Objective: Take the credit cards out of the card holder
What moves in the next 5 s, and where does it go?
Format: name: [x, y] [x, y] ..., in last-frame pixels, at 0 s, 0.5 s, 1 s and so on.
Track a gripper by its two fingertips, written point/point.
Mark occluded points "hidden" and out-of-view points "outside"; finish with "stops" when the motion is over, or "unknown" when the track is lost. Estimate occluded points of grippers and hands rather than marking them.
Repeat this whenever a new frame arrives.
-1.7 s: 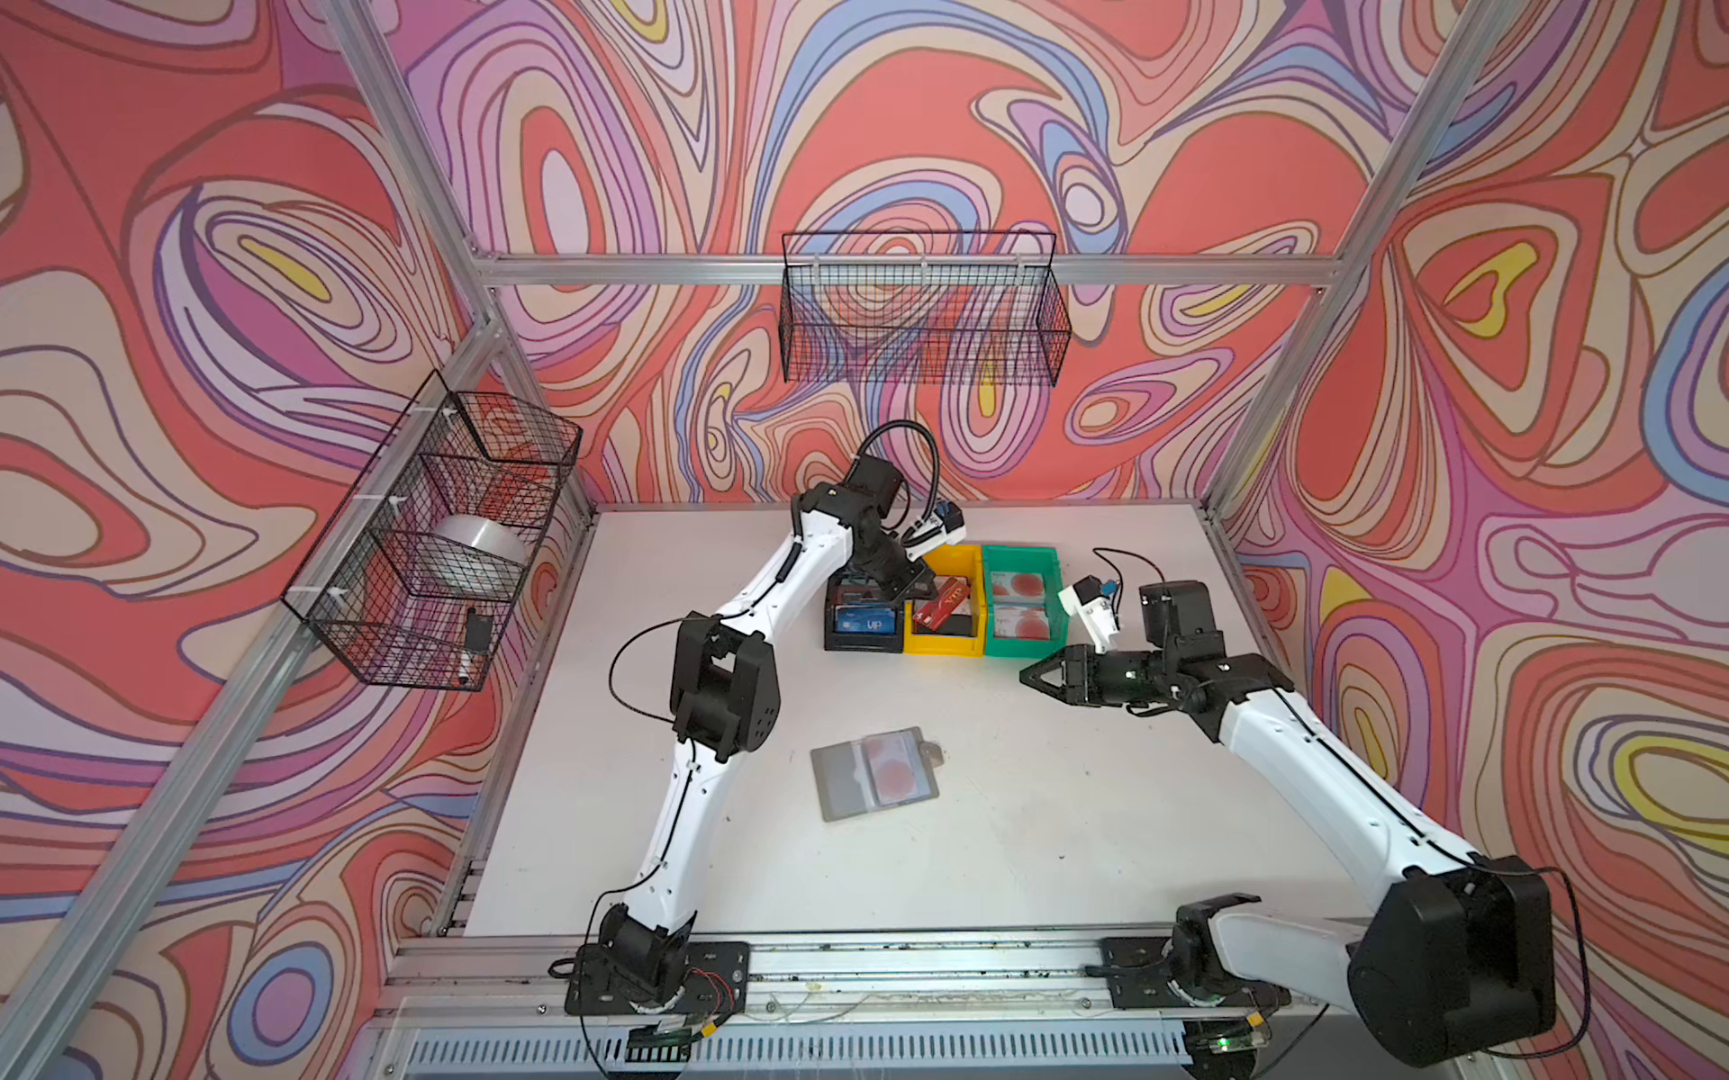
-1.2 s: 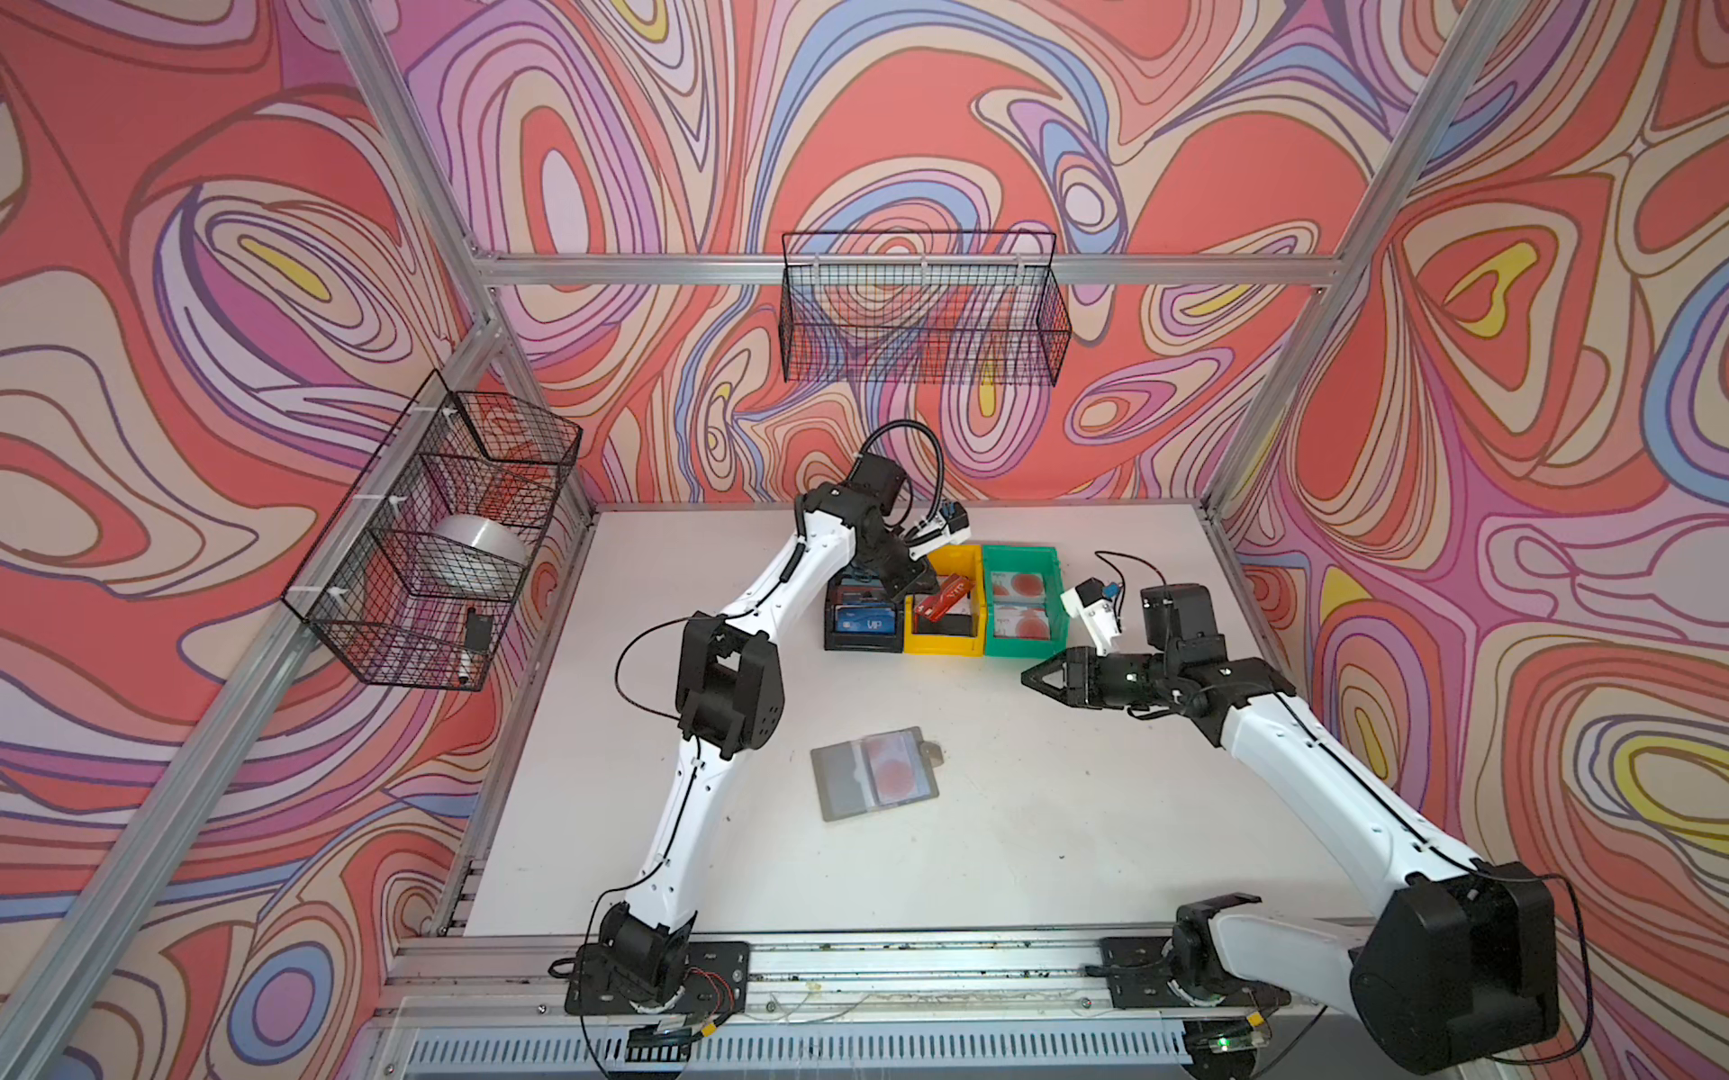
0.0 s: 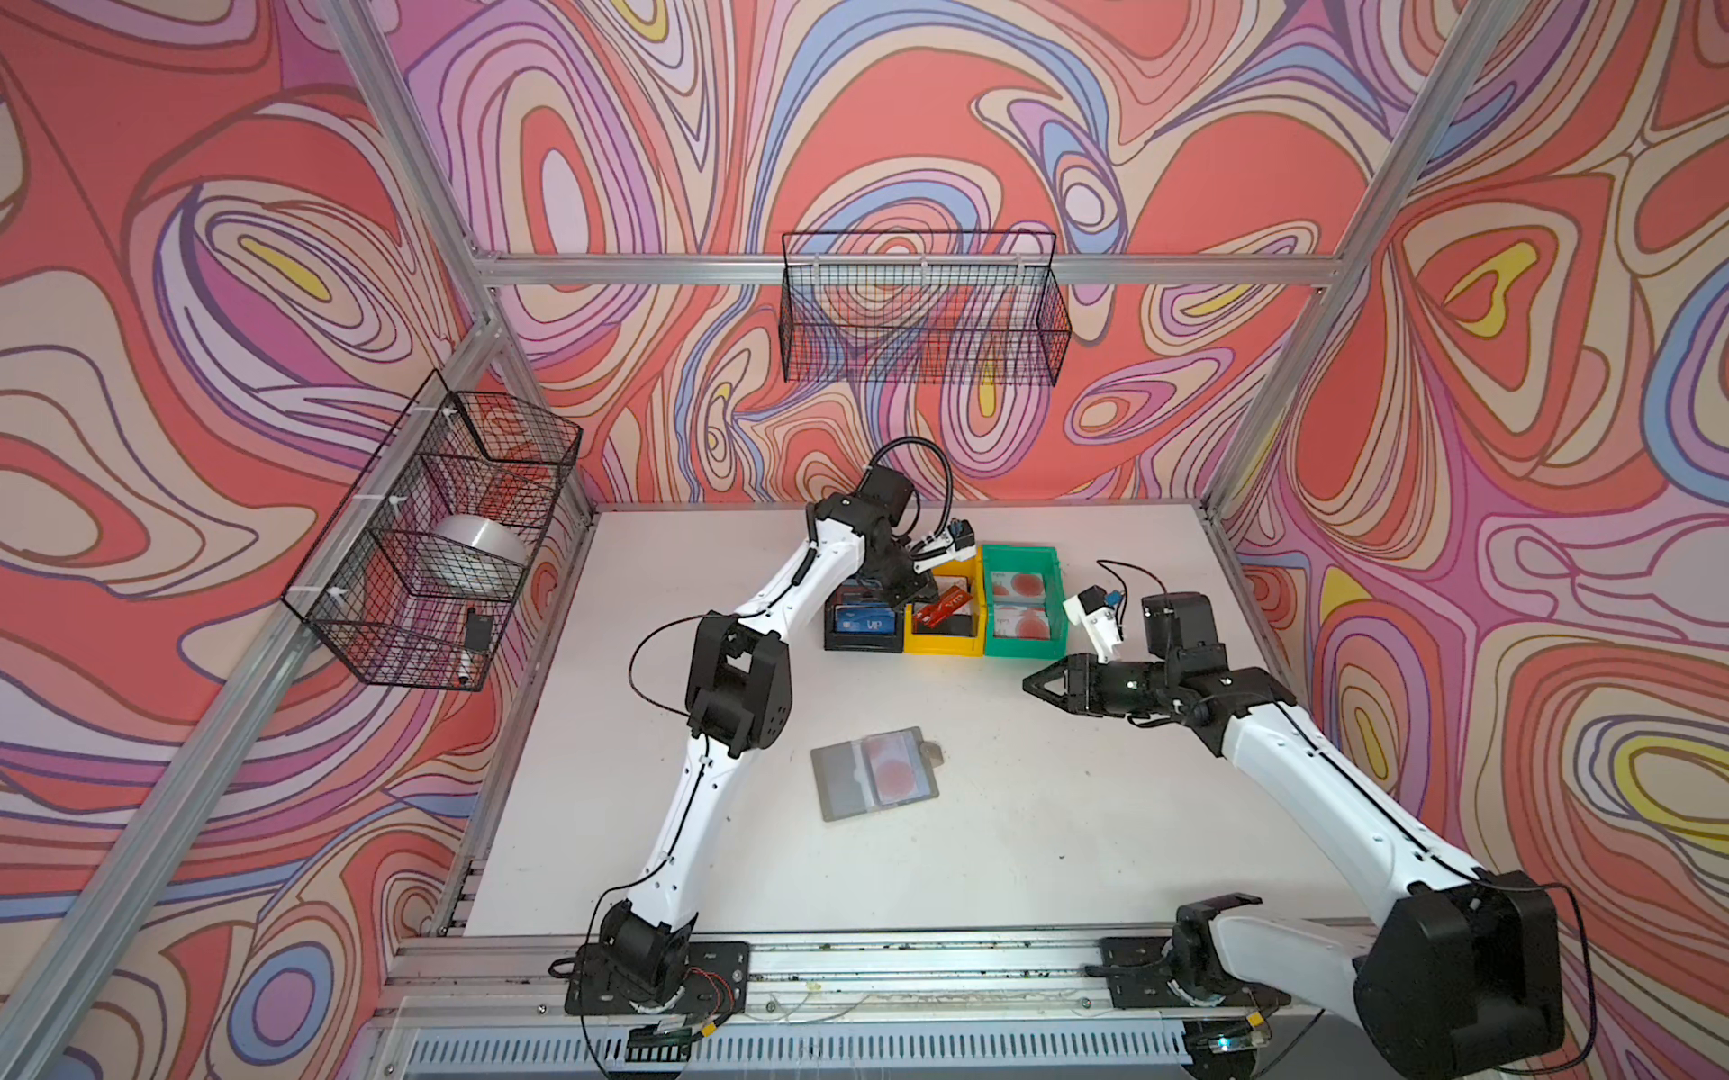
robot's left gripper: [939, 599]/[939, 599] [943, 603]/[943, 603] [939, 613]/[939, 613] [936, 621]/[937, 626] [941, 613]/[942, 619] [941, 597]/[946, 608] [880, 718]/[886, 721] [841, 773]/[849, 773] [825, 776]/[833, 775] [835, 758]/[843, 758] [836, 760]/[844, 758]
robot's right gripper: [1025, 684]/[1033, 685] [1028, 687]/[1035, 688] [1027, 692]/[1035, 694] [1029, 692]/[1037, 694] [1028, 692]/[1036, 694] [1024, 696]/[1034, 698] [956, 729]/[963, 730] [912, 749]/[916, 749] [906, 748]/[910, 749] [917, 746]/[921, 746] [932, 753]/[937, 753]

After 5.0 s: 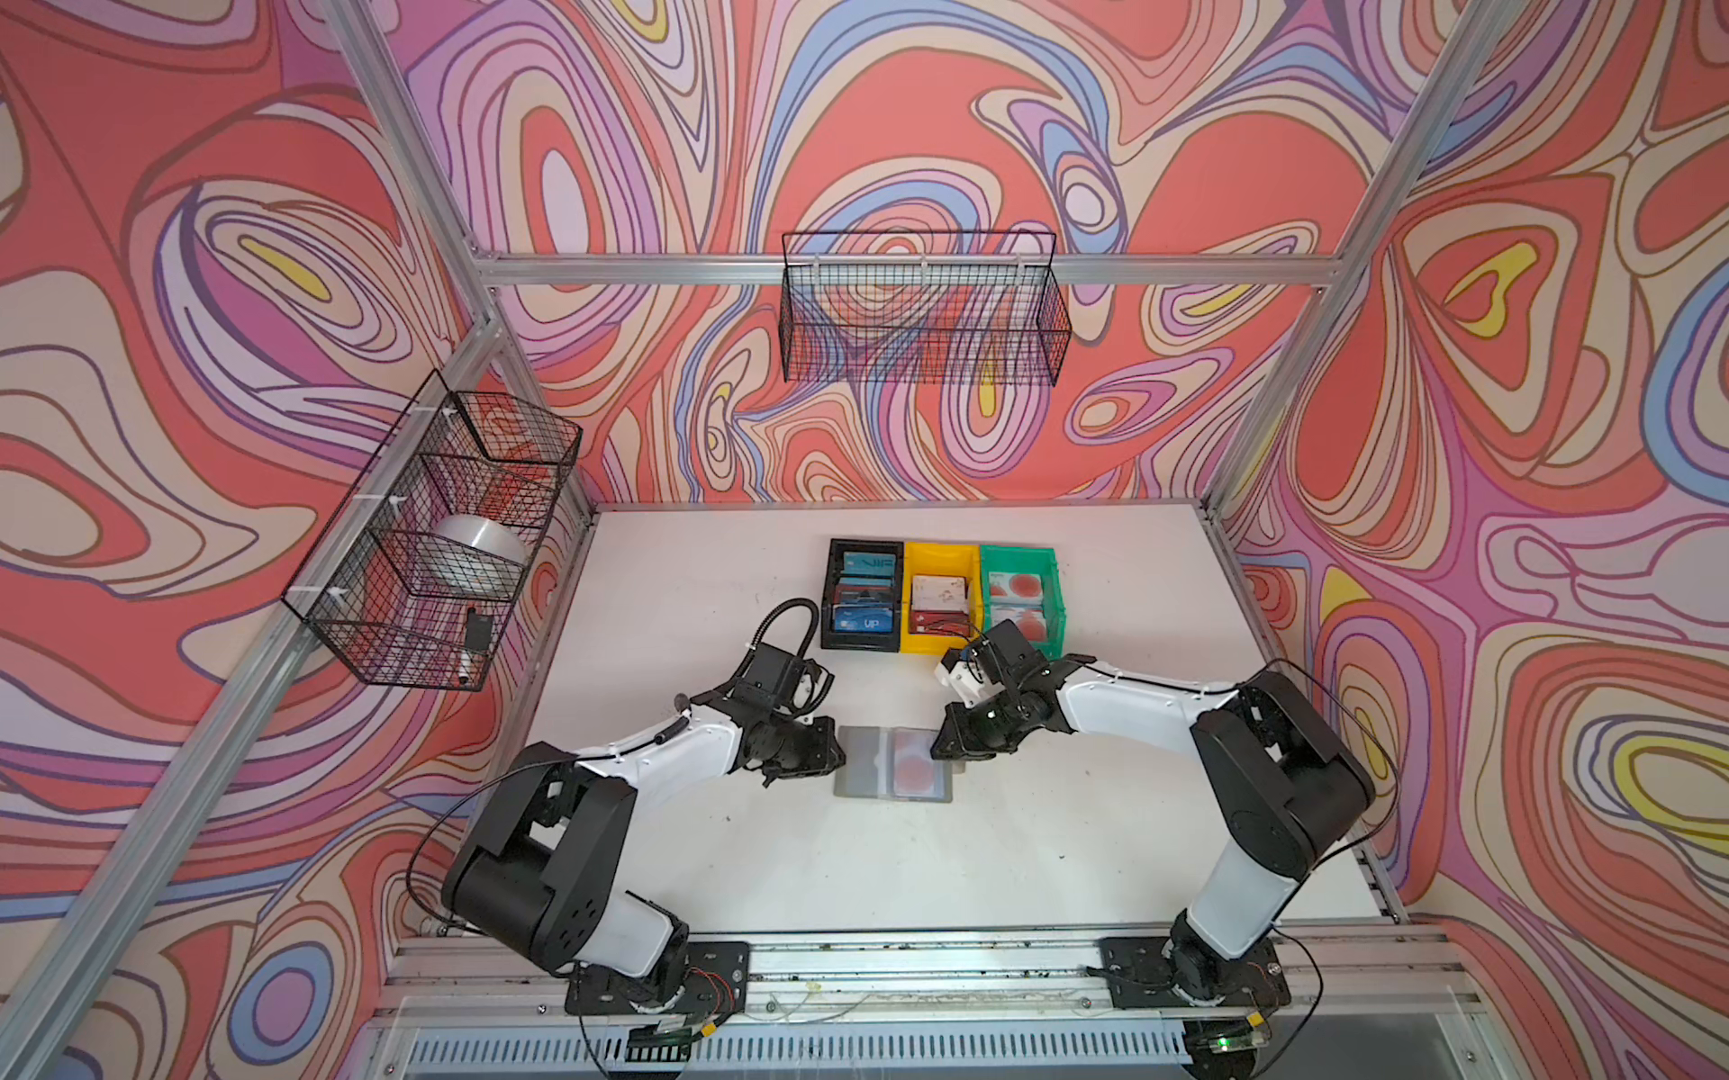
white card with red circle: [913, 764] [908, 764] [904, 761] [899, 762] [890, 768] [880, 772] stops
robot's left gripper: [837, 761]/[844, 760] [840, 763]/[847, 762] [846, 762]/[853, 761] [872, 742]/[879, 741] [898, 725]/[904, 725] [895, 729]/[902, 728] [901, 741]/[908, 740] [881, 772]/[887, 771] [868, 778]/[875, 778] stops
robot's right gripper: [932, 755]/[937, 755] [926, 760]/[931, 760] [921, 759]/[926, 759] [917, 760]/[921, 760] [911, 763]/[915, 763] [902, 764]/[906, 764] stops

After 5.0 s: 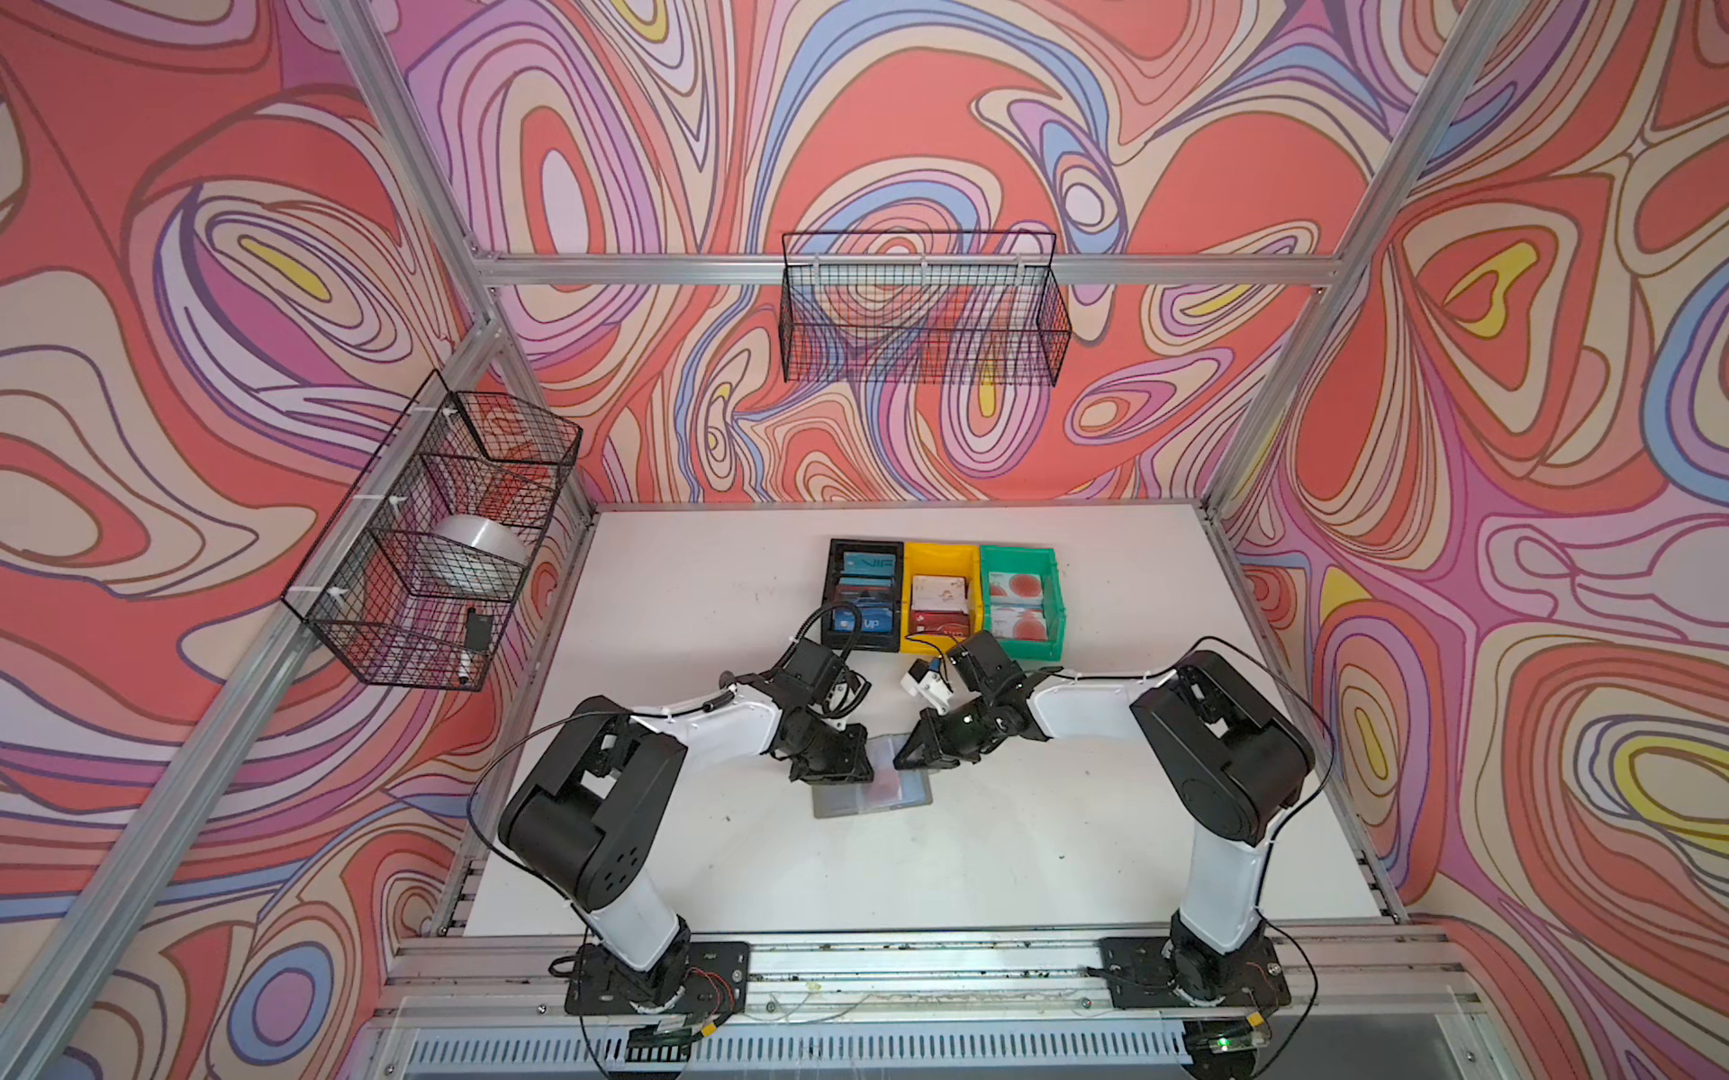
white card with red circle: [878, 775] [870, 778] [867, 778] [860, 779] [848, 788] stops
robot's left gripper: [865, 779]/[871, 779] [849, 780]/[856, 780] [836, 771]/[842, 770] [836, 762]/[843, 761] [832, 761]/[840, 760] [820, 801]/[828, 800] stops
robot's right gripper: [894, 765]/[895, 765] [884, 769]/[885, 769] [883, 771]/[884, 771] [874, 768]/[874, 768] [871, 780]/[871, 780] stops

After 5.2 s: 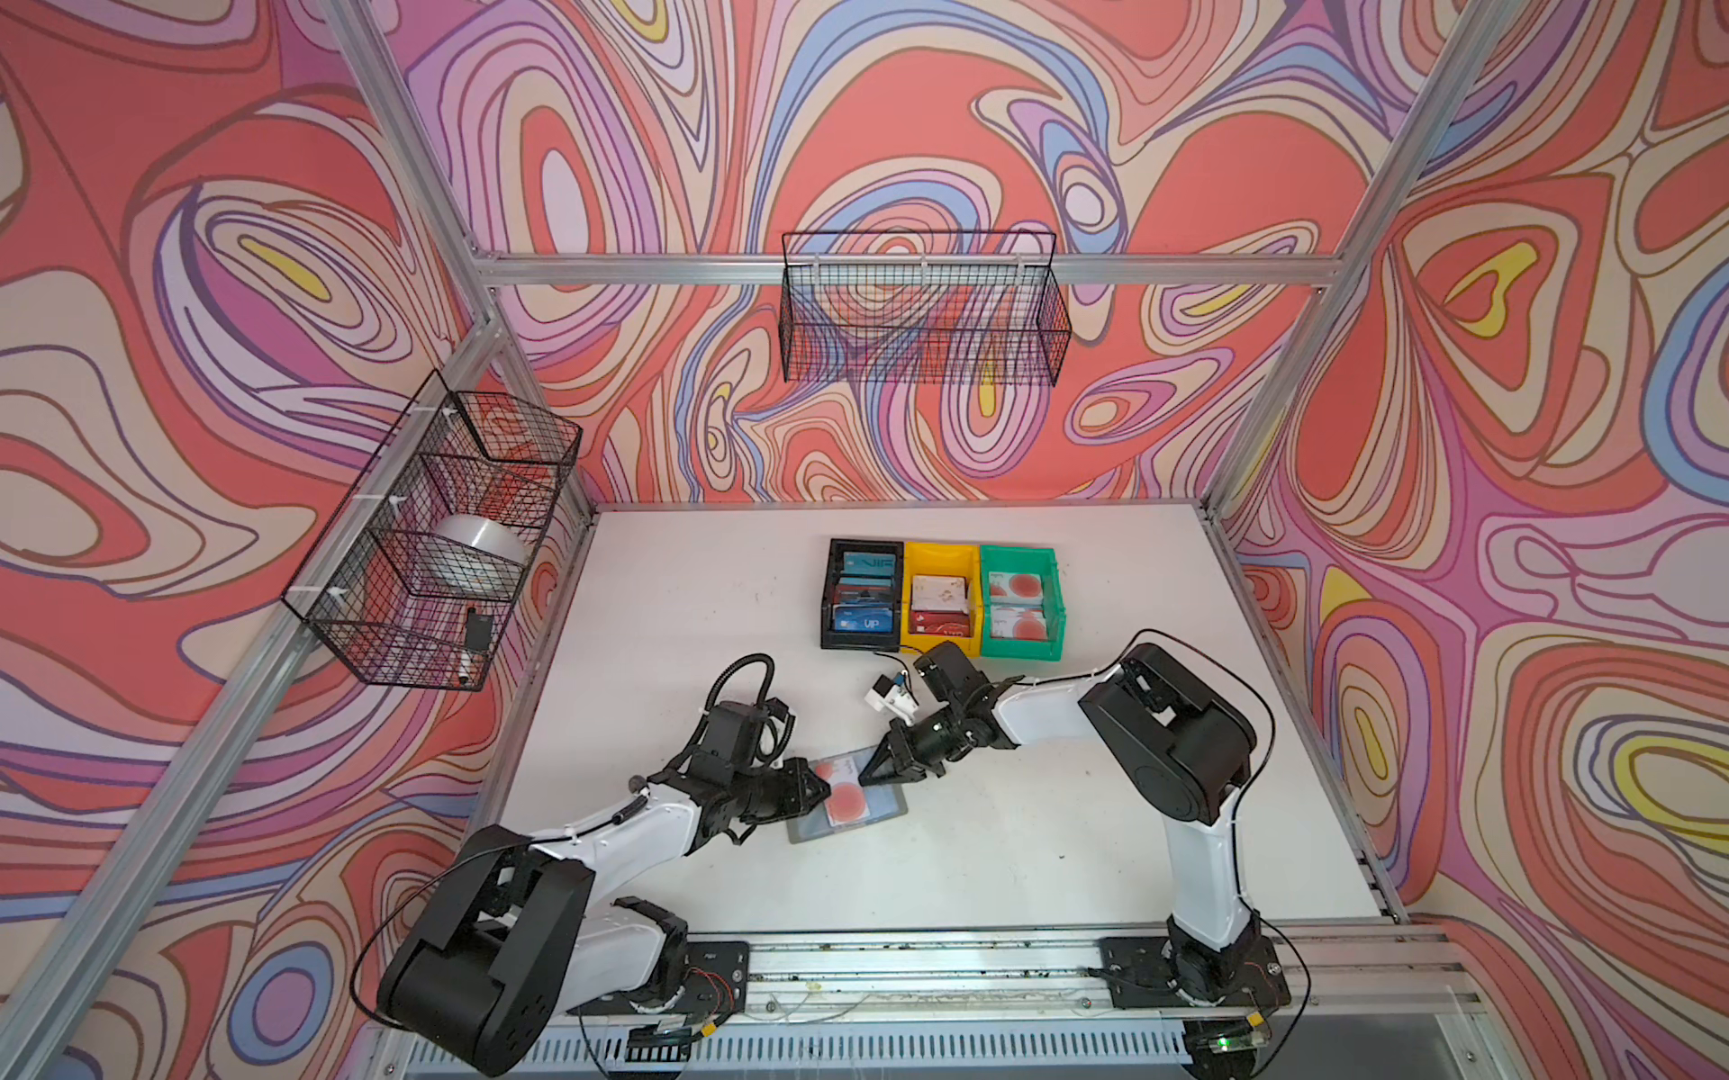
white card with red circle: [843, 788] [841, 789] [838, 791] [819, 794] [800, 775] [835, 729] [840, 726] [840, 731] [858, 714] [948, 610] [1013, 589]
robot's left gripper: [823, 792]/[828, 791] [823, 791]/[825, 791] [821, 790]/[821, 790] [803, 794]/[803, 794] [788, 774]/[788, 774] [820, 731]/[820, 731] [824, 726]/[824, 726] [825, 737]/[825, 737] [818, 743]/[825, 741] [816, 728]/[824, 724] [819, 715]/[828, 712]
robot's right gripper: [861, 783]/[861, 783] [861, 783]/[861, 783] [861, 783]/[861, 783] [861, 783]/[862, 783] [864, 777]/[868, 778] [852, 740]/[859, 741] [855, 740]/[860, 742] [858, 740]/[860, 741] [862, 736]/[862, 736] [965, 619]/[966, 619] [1030, 592]/[1030, 592]

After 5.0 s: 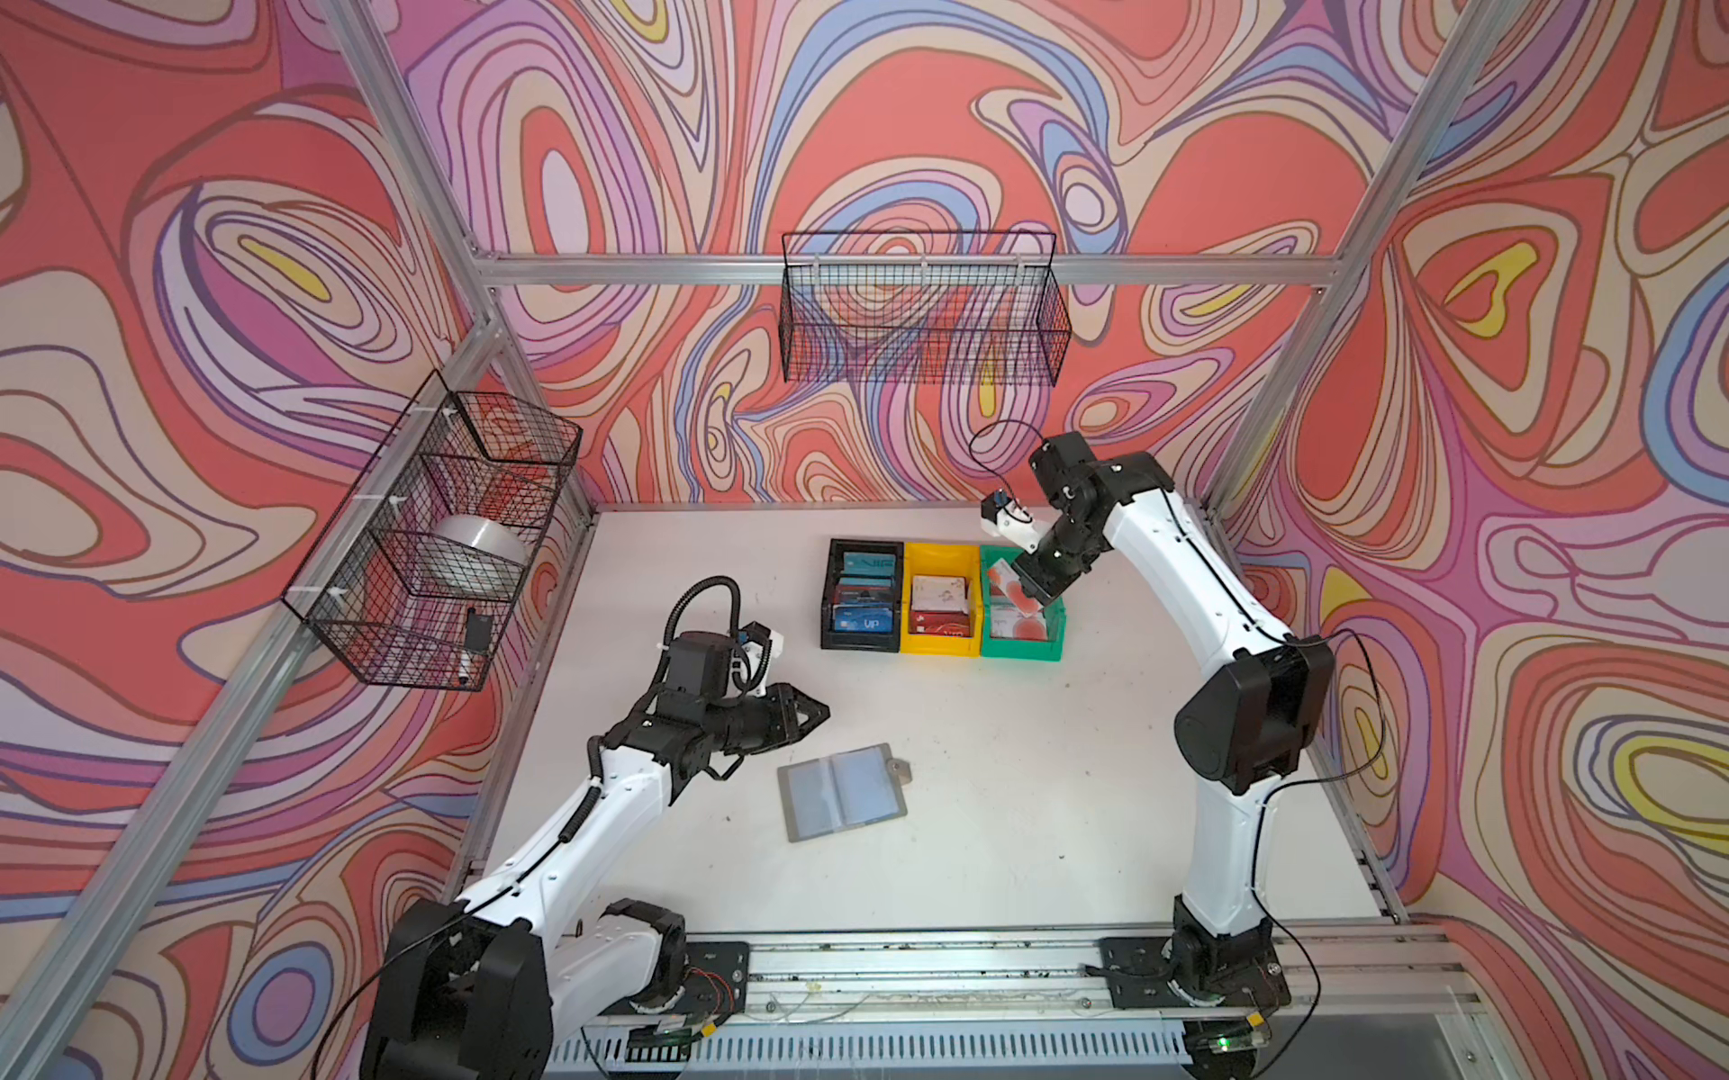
white card with red circle: [1013, 589] [1016, 602] [1019, 616] stops
robot's left gripper: [819, 715]/[828, 712] [820, 713]/[828, 710] [816, 715]/[824, 712] [815, 718]/[823, 715] [816, 720]/[824, 717] [820, 722]/[827, 719] [820, 722]/[827, 718] [820, 722]/[827, 718] [807, 719]/[818, 715] [737, 659]/[779, 654] [645, 671]/[718, 662]
robot's right gripper: [1030, 592]/[1030, 592] [1047, 607]/[1048, 606] [1045, 604]/[1045, 603] [1043, 622]/[1043, 622] [1040, 631]/[1040, 631] [1041, 631]/[1041, 631] [1040, 632]/[1040, 632] [1034, 620]/[1042, 589] [1019, 596]/[1047, 567] [1079, 629]/[1146, 615] [1066, 633]/[1126, 627]

